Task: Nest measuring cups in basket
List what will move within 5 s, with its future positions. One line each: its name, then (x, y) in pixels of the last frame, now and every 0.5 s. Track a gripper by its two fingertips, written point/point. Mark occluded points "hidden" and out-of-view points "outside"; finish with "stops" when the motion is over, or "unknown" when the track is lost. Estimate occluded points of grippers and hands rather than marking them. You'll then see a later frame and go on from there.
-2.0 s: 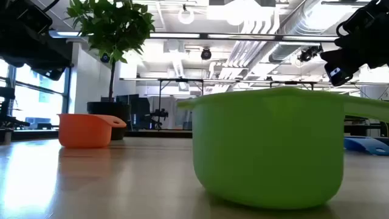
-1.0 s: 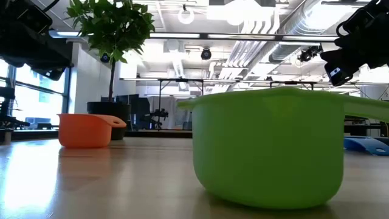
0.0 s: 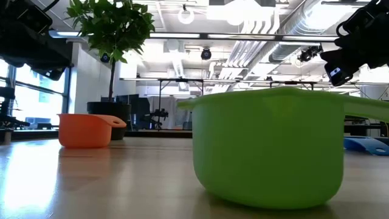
robot's left gripper: (69, 63)/(64, 60) (69, 63)/(64, 60) (69, 63)/(64, 60) (69, 63)/(64, 60) (74, 58)/(70, 54) (76, 50)/(73, 46) (81, 51)/(78, 47) (84, 45)/(81, 40) stops
robot's right gripper: (334, 47)/(321, 58) (334, 46)/(321, 58) (334, 46)/(321, 58) (334, 46)/(321, 58) (334, 46)/(321, 58) (323, 31)/(313, 45) outside/(311, 1) outside outside outside outside/(242, 9)

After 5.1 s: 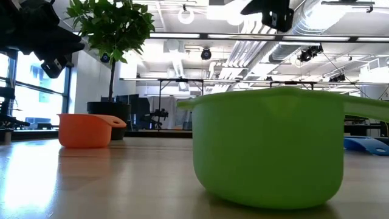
green measuring cup: (274, 145) (274, 145) (274, 145) (274, 145) (274, 145) (274, 143) (274, 129) (239, 80) (148, 50) (133, 40) (129, 38)
robot's left gripper: (84, 46)/(81, 41) (84, 46)/(81, 41) (84, 46)/(81, 41) (84, 46)/(81, 41) (84, 46)/(81, 41) (84, 46)/(81, 41) (84, 47)/(81, 42) (83, 47)/(81, 42) (84, 46)/(82, 41) (87, 30)/(84, 25) (87, 5)/outside
robot's right gripper: outside/(244, 16) (261, 22)/(259, 44) (264, 38)/(256, 61) (261, 76)/(251, 99) (269, 96)/(259, 117) (271, 119)/(265, 136) (273, 132)/(272, 134) (219, 108)/(219, 109) (155, 79)/(155, 79) (149, 56)/(149, 56) (144, 46)/(144, 46)

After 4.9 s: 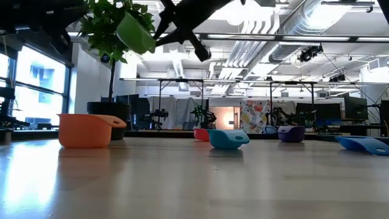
green measuring cup: (136, 33) (105, 54) (97, 85) (96, 102) (96, 111) (95, 124) stops
robot's left gripper: (87, 8)/(84, 2) (87, 1)/outside (87, 1)/outside (87, 2)/outside (87, 3)/outside (87, 3)/outside (87, 4)/outside (86, 2)/outside (87, 1)/outside outside outside
robot's right gripper: (149, 46)/(149, 46) (118, 61)/(118, 61) (113, 93)/(113, 93) (112, 106)/(112, 106) (112, 108)/(115, 110) (109, 107)/(118, 112) (101, 83)/(110, 89) (129, 42)/(136, 48) (182, 33)/(189, 36) (210, 36)/(215, 36) (222, 27)/(226, 27)

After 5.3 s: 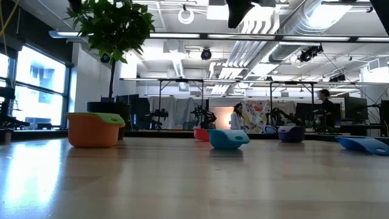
purple measuring cup: (292, 134) (292, 134) (292, 134) (292, 134) (292, 134) (292, 134) (292, 134) (292, 134) (291, 134) (287, 128) (267, 111)
robot's right gripper: (230, 29)/(233, 29) (240, 45)/(243, 46) (262, 61)/(265, 62) (281, 72)/(284, 73) (285, 98)/(290, 99) (279, 107)/(286, 108) (276, 122)/(284, 122) (276, 131)/(284, 131) (279, 133)/(280, 133) (276, 126)/(277, 126) (261, 104)/(261, 104)

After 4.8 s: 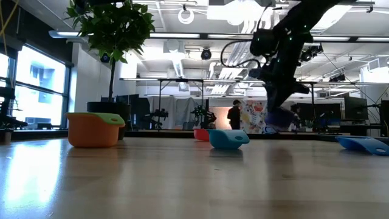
purple measuring cup: (280, 119) (249, 100) (218, 73) (207, 47) (195, 22) (174, 11) (135, 26) (112, 50) (102, 71) (97, 88) (103, 99)
robot's left gripper: outside (124, 6)/(126, 2) (121, 15)/(122, 11) (103, 30)/(102, 24) (99, 34)/(97, 29) (84, 51)/(83, 46) (55, 61)/(54, 56) (13, 68)/(13, 62) (13, 67)/(14, 62) (14, 67)/(14, 62) (17, 68)/(17, 63)
robot's right gripper: (270, 113)/(270, 113) (240, 91)/(241, 91) (212, 60)/(212, 60) (199, 24)/(199, 24) outside outside (123, 9)/(123, 9) (103, 36)/(103, 36) (91, 53)/(91, 53) (88, 74)/(88, 74) (94, 90)/(94, 90)

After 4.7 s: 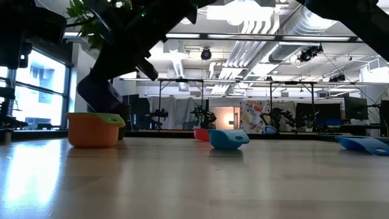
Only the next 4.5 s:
green measuring cup: (95, 125) (101, 125) (105, 125) (107, 125) (112, 125) (118, 125) (125, 125) (132, 126) stops
orange measuring cup: (94, 131) (100, 131) (104, 131) (106, 131) (111, 131) (118, 131) (125, 131) (132, 131) stops
purple measuring cup: (100, 94) (105, 102) (109, 106) (110, 106) (113, 107) (119, 108) (126, 108) (138, 103) stops
robot's right gripper: (92, 82)/(92, 82) (95, 92)/(96, 92) (99, 94)/(100, 95) (101, 94)/(103, 95) (105, 96)/(106, 97) (109, 98)/(111, 99) (113, 100)/(114, 101) (128, 91)/(129, 92) stops

